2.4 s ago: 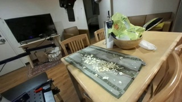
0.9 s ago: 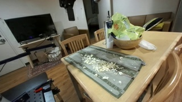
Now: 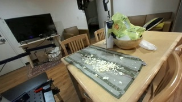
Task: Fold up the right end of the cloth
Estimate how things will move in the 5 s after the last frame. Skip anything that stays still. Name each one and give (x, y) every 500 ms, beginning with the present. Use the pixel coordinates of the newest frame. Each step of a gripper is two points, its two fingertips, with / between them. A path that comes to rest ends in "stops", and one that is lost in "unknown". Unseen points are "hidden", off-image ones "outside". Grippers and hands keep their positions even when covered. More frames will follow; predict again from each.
gripper: (106, 11)/(89, 17) (110, 15)/(93, 21) (112, 22)/(96, 27) (123, 37)/(106, 39) (131, 50)/(114, 49) (132, 52)/(115, 51) (130, 58)/(114, 55) (126, 77)/(111, 70) (125, 91)/(111, 81) (126, 98)/(112, 87) (127, 96)/(112, 86)

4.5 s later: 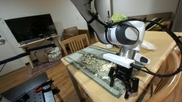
green striped cloth: (105, 67) (105, 67) (105, 68) (105, 68) (106, 68) (106, 68) (106, 66) (103, 63) (103, 63) (102, 62) (101, 61)
pile of popcorn: (102, 65) (102, 65) (103, 66) (103, 66) (103, 66) (104, 67) (103, 66) (102, 65) (101, 65) (100, 65) (98, 64)
gripper: (126, 98)/(112, 87) (127, 96)/(112, 86) (127, 95)/(113, 85) (127, 95)/(113, 85) (125, 92)/(118, 88) (122, 90)/(122, 90) (124, 84)/(123, 83) (121, 71)/(121, 71) (121, 72)/(120, 72) (119, 69)/(119, 69) (116, 62)/(116, 62)

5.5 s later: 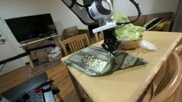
pile of popcorn: (96, 63) (95, 62) (95, 62) (94, 62) (93, 61) stops
gripper: (113, 57)/(113, 57) (110, 54)/(110, 54) (109, 53)/(109, 53) (108, 52)/(108, 52) (104, 47)/(104, 47) (103, 46)/(103, 46) (103, 44)/(100, 46) (106, 42)/(97, 47) (114, 38)/(104, 44) (113, 38)/(104, 44) (113, 41)/(104, 47)

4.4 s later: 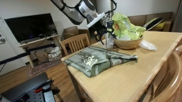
gripper: (114, 38)/(104, 44) (113, 40)/(104, 46) (116, 46)/(107, 51) (123, 46)/(113, 51) (122, 46)/(112, 51) (123, 46)/(114, 50) (126, 47)/(118, 51) (131, 56)/(123, 59) (130, 56)/(122, 58) (130, 59)/(122, 59) (133, 58)/(125, 56)

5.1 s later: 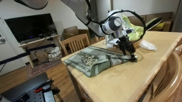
gripper: (133, 57)/(126, 55) (131, 59)/(124, 55) (130, 62)/(123, 58) (129, 61)/(123, 56) (128, 61)/(123, 55) (128, 59)/(125, 55) (129, 54)/(127, 53) (126, 53)/(125, 53) (124, 52)/(124, 52) (120, 50)/(120, 50) (111, 51)/(111, 51)

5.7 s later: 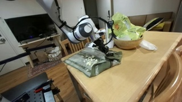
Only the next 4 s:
gripper: (108, 56)/(108, 56) (107, 59)/(106, 59) (107, 60)/(106, 60) (102, 56)/(102, 56) (103, 56)/(99, 56) (107, 55)/(101, 54) (107, 51)/(100, 50) (102, 46)/(95, 46) (101, 46)/(94, 46)

